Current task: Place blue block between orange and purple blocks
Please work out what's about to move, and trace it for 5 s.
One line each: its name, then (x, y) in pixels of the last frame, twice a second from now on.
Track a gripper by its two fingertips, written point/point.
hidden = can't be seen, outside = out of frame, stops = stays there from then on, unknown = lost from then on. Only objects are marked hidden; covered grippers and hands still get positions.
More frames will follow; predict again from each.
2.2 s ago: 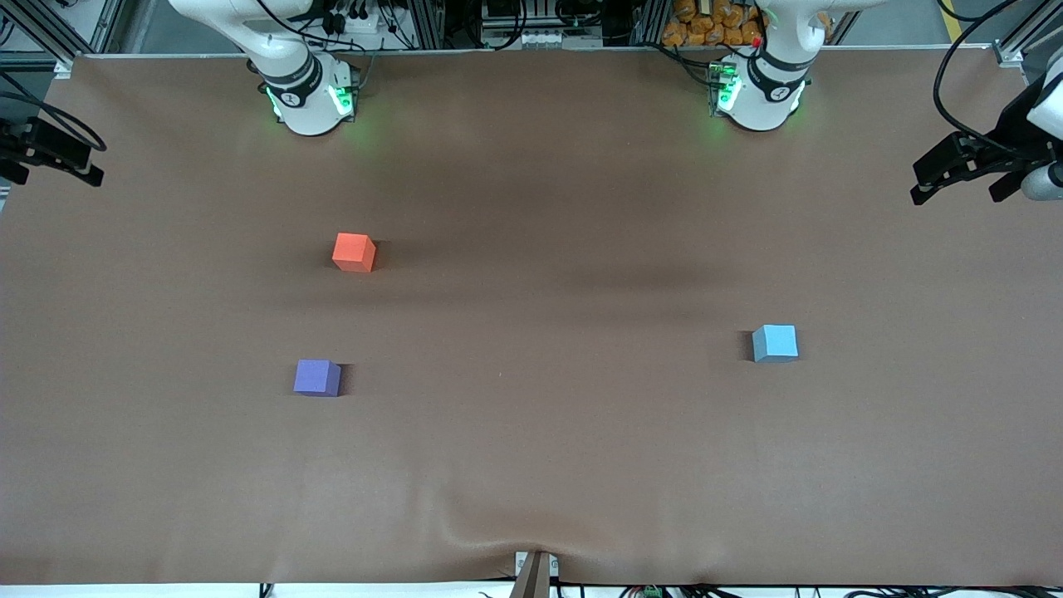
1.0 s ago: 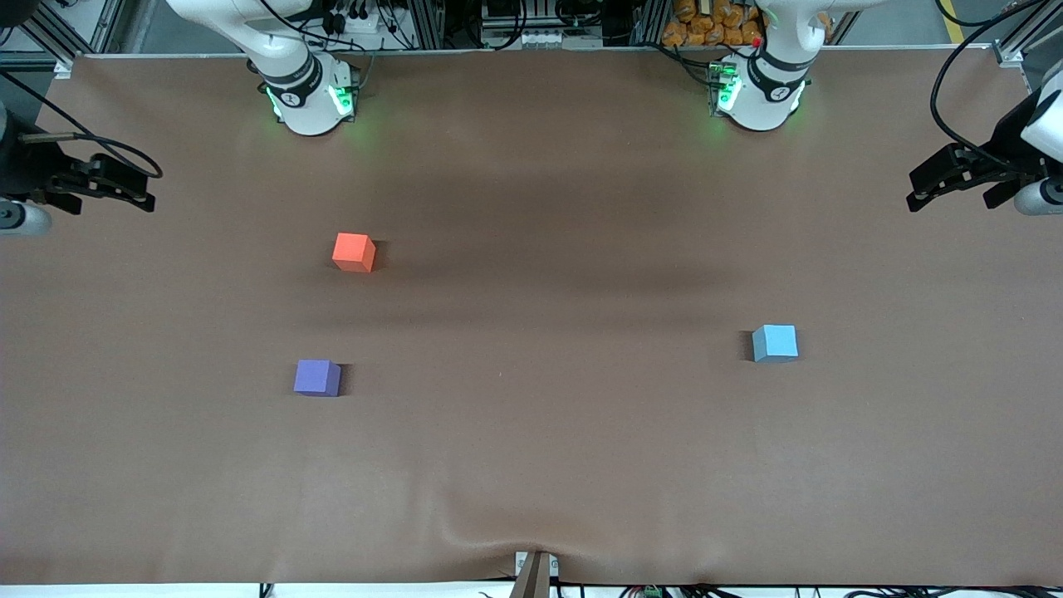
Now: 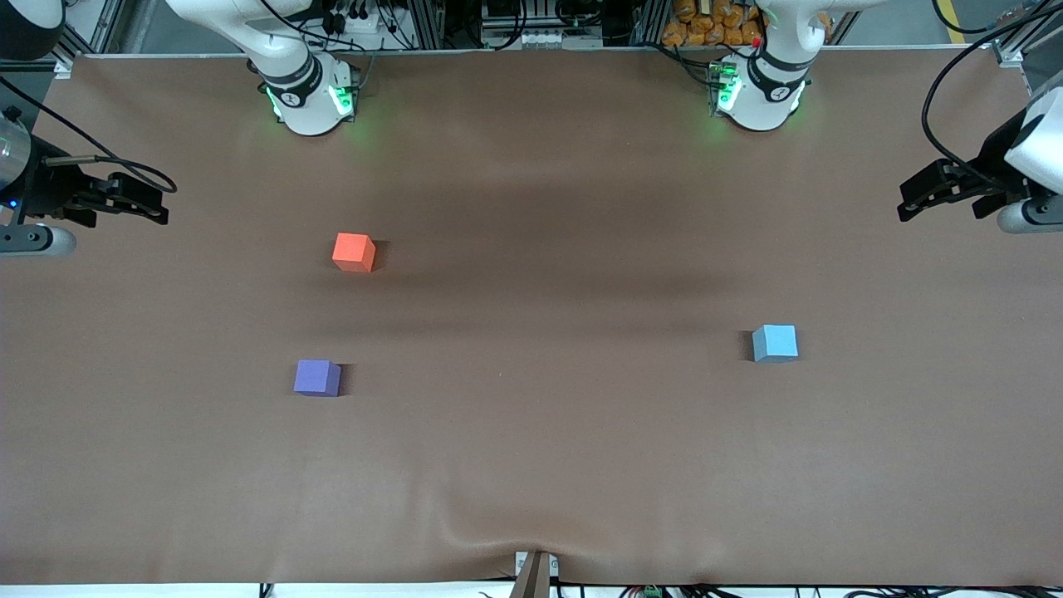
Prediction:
robot's left gripper: (903, 216)/(972, 212) (896, 218)/(964, 215) (894, 216)/(961, 213) (881, 212)/(948, 211) (864, 212)/(932, 211) (805, 254)/(866, 251) (806, 299)/(859, 297) (785, 323)/(832, 321) (767, 339)/(812, 338) (760, 343)/(803, 342) (760, 345)/(785, 344)
robot's right gripper: (98, 220)/(164, 217) (103, 224)/(168, 221) (108, 227)/(173, 224) (112, 228)/(176, 224) (113, 229)/(177, 226) (113, 229)/(177, 226) (113, 229)/(177, 226) (111, 229)/(175, 225) (110, 228)/(174, 225) (114, 228)/(178, 224) (123, 228)/(187, 223)

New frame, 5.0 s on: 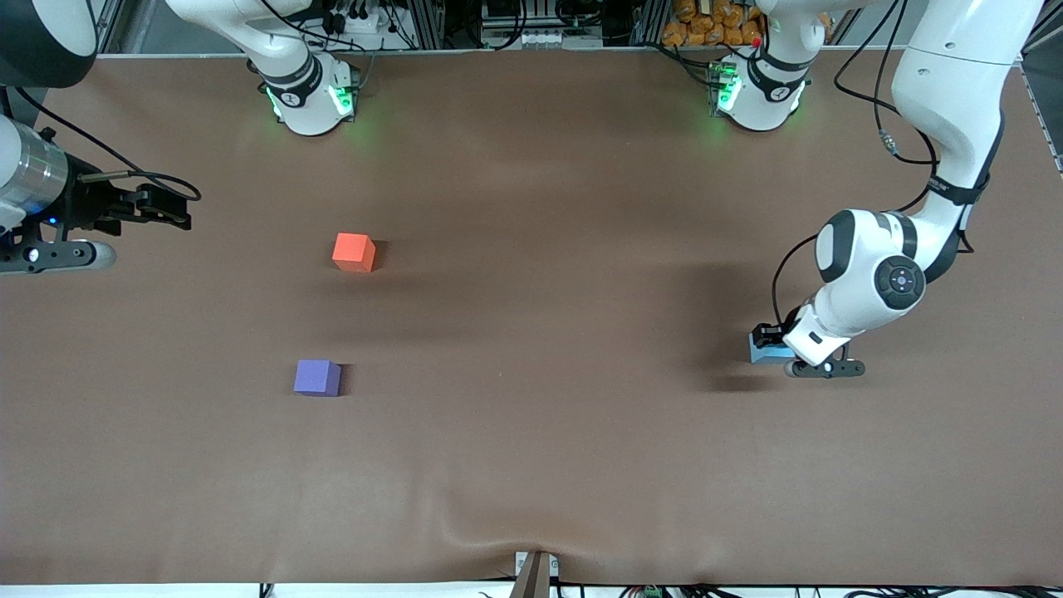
blue block: (771, 344) (711, 345) hidden hidden hidden hidden (498, 301) stops
robot's left gripper: (758, 344)/(783, 344) (704, 344)/(730, 348) (602, 330)/(628, 333) (506, 304)/(531, 305) (480, 299)/(513, 300) (483, 318)/(531, 318) (634, 318)/(696, 309) (799, 312)/(868, 305) (881, 291)/(950, 284) (892, 271)/(960, 265) (893, 252)/(961, 248)
robot's right gripper: (123, 228)/(187, 223) (127, 228)/(191, 222) (128, 228)/(192, 222) (128, 228)/(192, 222) (128, 228)/(192, 222) (171, 236)/(231, 228) (315, 251)/(370, 248) (407, 274)/(456, 273) (473, 284)/(517, 288) (480, 292)/(522, 296) (467, 305)/(506, 308)

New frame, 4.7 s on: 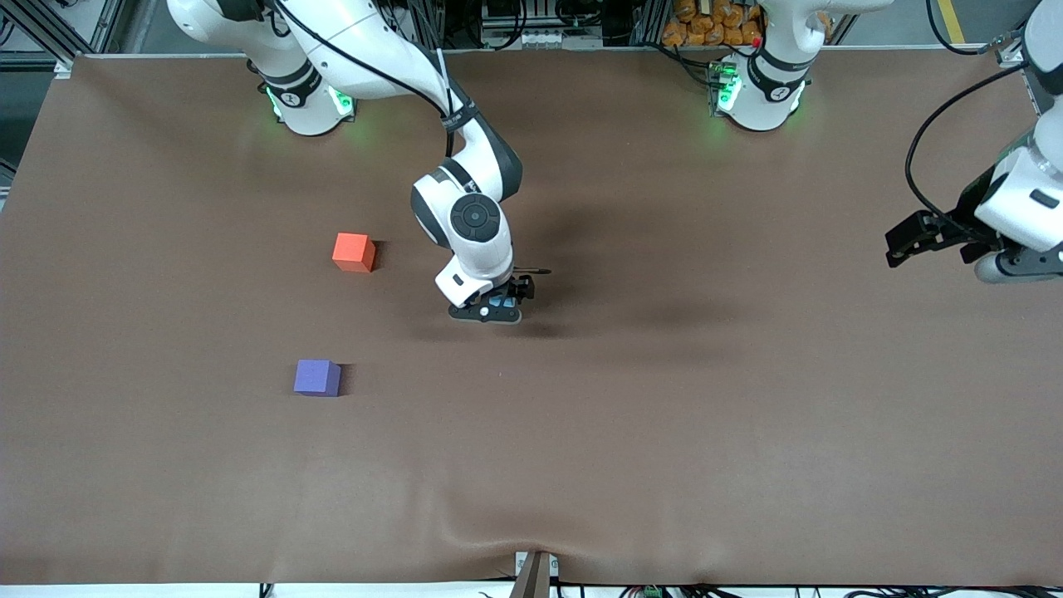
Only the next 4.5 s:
blue block: (498, 301) (482, 307) (428, 306) (350, 313) (328, 314) stops
robot's left gripper: (893, 263)/(961, 258) (889, 250)/(957, 247) (882, 250)/(950, 247) (882, 250)/(949, 247) (885, 248)/(952, 245) (895, 242)/(963, 237) stops
robot's right gripper: (474, 297)/(517, 299) (472, 306)/(497, 309) (416, 299)/(442, 306) (327, 315)/(353, 315) (309, 321)/(334, 318) (315, 321)/(339, 318) (310, 320)/(345, 317) (275, 320)/(320, 318) (177, 288)/(226, 285) (72, 243)/(134, 241)

